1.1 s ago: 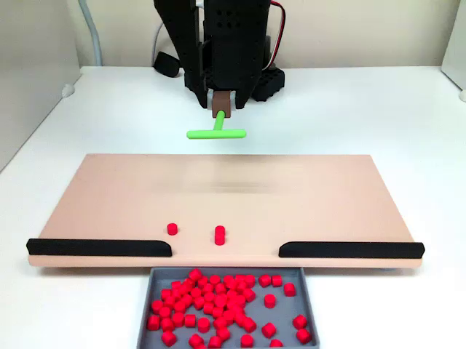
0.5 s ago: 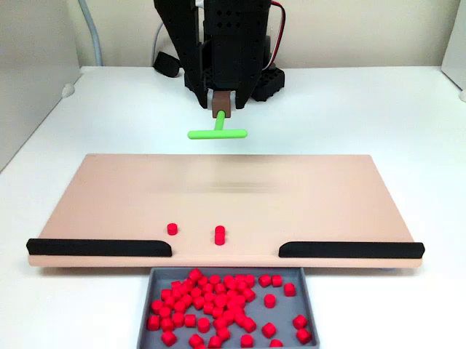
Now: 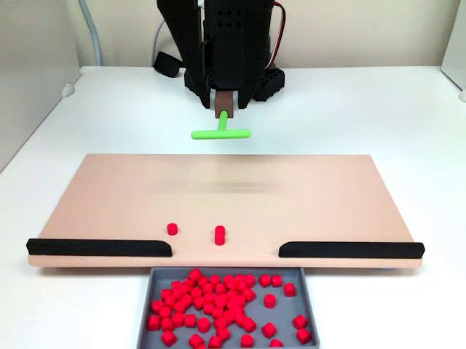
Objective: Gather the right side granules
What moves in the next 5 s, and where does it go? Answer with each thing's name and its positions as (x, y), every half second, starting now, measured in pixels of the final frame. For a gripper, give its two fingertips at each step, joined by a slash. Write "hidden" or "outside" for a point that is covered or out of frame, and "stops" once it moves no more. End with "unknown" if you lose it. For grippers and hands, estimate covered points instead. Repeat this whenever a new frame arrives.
green T-shaped pusher with brown handle: (222, 119) (224, 120) (225, 120) (223, 120) (213, 120) (170, 111) (146, 123) (126, 153) (119, 178) (114, 194) (118, 206)
gripper: (215, 106)/(225, 106) (220, 106)/(230, 106) (218, 106)/(228, 106) (215, 105)/(225, 105) (197, 101)/(207, 100) (141, 102)/(149, 100) (117, 122)/(123, 118) (90, 154)/(96, 149) (82, 179)/(89, 174) (77, 197)/(83, 191) (80, 210)/(86, 204)

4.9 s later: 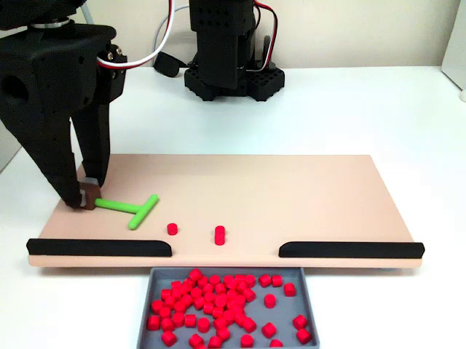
green T-shaped pusher with brown handle: (116, 205) (128, 211) (143, 214) (154, 215) (165, 217) (176, 198) (189, 151) (201, 103) (210, 98) (218, 103) (226, 108)
red cylindrical granule: (172, 229) (173, 229) (180, 230) (193, 231) (205, 232) (213, 233) stops
gripper: (79, 207)/(85, 201) (94, 218)/(99, 212) (121, 224)/(126, 217) (142, 227)/(145, 220) (145, 227)/(149, 221) (146, 224)/(149, 218) (121, 169)/(126, 164) (178, 91)/(189, 91) (226, 92)/(236, 92) (224, 94)/(234, 94) (219, 95)/(229, 95)

